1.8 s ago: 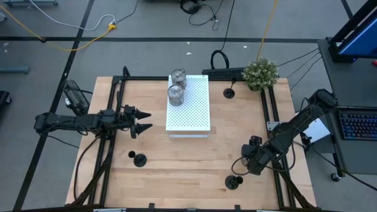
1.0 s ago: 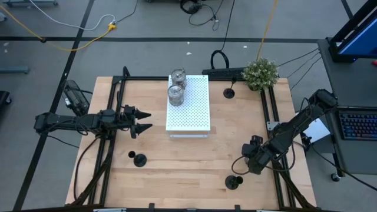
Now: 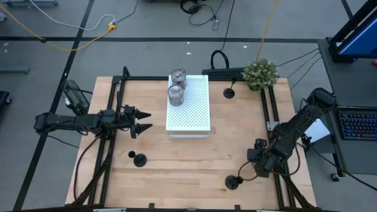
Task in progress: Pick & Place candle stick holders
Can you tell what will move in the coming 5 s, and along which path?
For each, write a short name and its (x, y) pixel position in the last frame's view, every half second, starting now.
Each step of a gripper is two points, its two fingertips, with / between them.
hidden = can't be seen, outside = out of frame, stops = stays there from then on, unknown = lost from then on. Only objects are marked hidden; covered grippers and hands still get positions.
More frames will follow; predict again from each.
glass candle jar with tag: hidden hidden hidden hidden (265, 161) (265, 161) (265, 161) (263, 160) (260, 157) (257, 155) (256, 154)
robot's right gripper: (255, 168)/(255, 154) (260, 168)/(261, 154) (264, 167)/(265, 153) (266, 166)/(267, 153) (268, 166)/(268, 153) (269, 167)/(270, 153) (272, 167)/(273, 153) (267, 165)/(268, 151) (262, 163)/(264, 149) (258, 161)/(261, 147) (257, 159)/(259, 146)

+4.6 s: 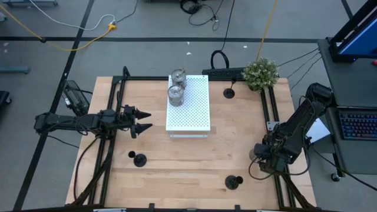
glass candle jar with tag: (257, 155) (256, 154) (255, 153) (253, 152) (251, 150) (250, 150) (250, 149) stops
robot's right gripper: (258, 160)/(260, 146) (257, 159)/(259, 146) (255, 159)/(258, 145) (253, 157)/(255, 143) (250, 155)/(253, 141) (250, 155)/(253, 141) (248, 155)/(251, 140) (248, 154)/(251, 140) (248, 153)/(252, 139) (247, 152)/(251, 138) (246, 151)/(250, 136)

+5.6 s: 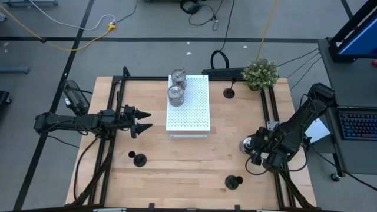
glass candle jar with tag: (247, 145) (249, 145) (242, 132) (236, 120) (207, 105) (199, 94) (196, 91) stops
robot's right gripper: (245, 148)/(249, 136) (246, 149)/(249, 136) (244, 143)/(248, 130) (234, 125)/(240, 111) (206, 109)/(211, 94) (194, 96)/(200, 84) (191, 93)/(196, 81) (190, 93)/(195, 82) (188, 92)/(194, 80) (186, 89)/(193, 76) (194, 82)/(202, 67)

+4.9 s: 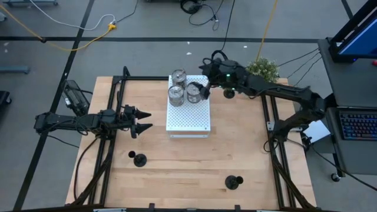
black candlestick holder: (230, 88) (230, 88) (230, 88) (230, 88) (230, 88) (230, 88) (230, 88) (230, 88) (230, 88) (237, 85) (240, 89)
robot's right gripper: (191, 82)/(199, 68) (224, 75)/(235, 64) (234, 71)/(246, 63) (234, 74)/(244, 67) (234, 76)/(243, 68) (234, 78)/(243, 69) (233, 80)/(240, 72) (234, 84)/(238, 79) (235, 81)/(236, 81) (237, 79)/(237, 78) (241, 85)/(241, 85)

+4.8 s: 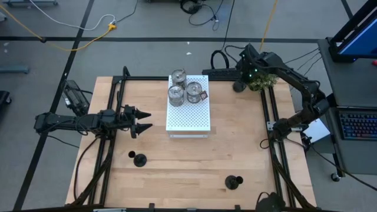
black candlestick holder: (241, 83) (238, 99) (235, 114) (228, 130) (210, 143) (195, 147) (187, 150) (185, 152) (184, 152) stops
robot's left gripper: (152, 115)/(153, 124) (152, 114)/(152, 123) (146, 104)/(143, 113) (145, 104)/(141, 111) (153, 108)/(149, 118) (171, 120)/(171, 132) (185, 133)/(185, 147) (195, 141)/(194, 154) (195, 143)/(194, 154) (194, 148)/(194, 148) (191, 147)/(191, 147)
robot's right gripper: (241, 81)/(241, 81) (242, 95)/(242, 95) (238, 109)/(238, 109) (234, 123)/(234, 123) (217, 134)/(217, 134) (204, 135)/(204, 135) (198, 137)/(198, 137) (196, 140)/(196, 140) (196, 141)/(196, 141) (196, 140)/(196, 140) (196, 139)/(196, 137)

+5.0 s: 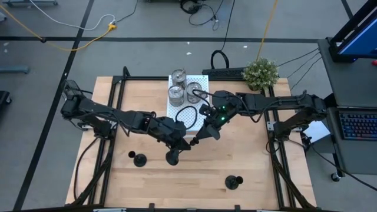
black candlestick holder: (181, 151) (178, 129) (182, 115) (193, 112) (193, 109) (192, 105) stops
robot's left gripper: (191, 147)/(191, 147) (185, 127)/(185, 128) (190, 106)/(190, 107) (200, 106)/(200, 106) (196, 102)/(196, 102) (196, 98)/(196, 98) (195, 97)/(195, 97) (195, 98)/(195, 99) (191, 101)/(195, 105) (183, 102)/(188, 109) (174, 115)/(179, 123)
robot's right gripper: (196, 139)/(196, 137) (203, 138)/(203, 135) (217, 144)/(216, 140) (234, 139)/(233, 136) (236, 140)/(235, 137) (235, 140)/(234, 136) (234, 137)/(233, 133) stops

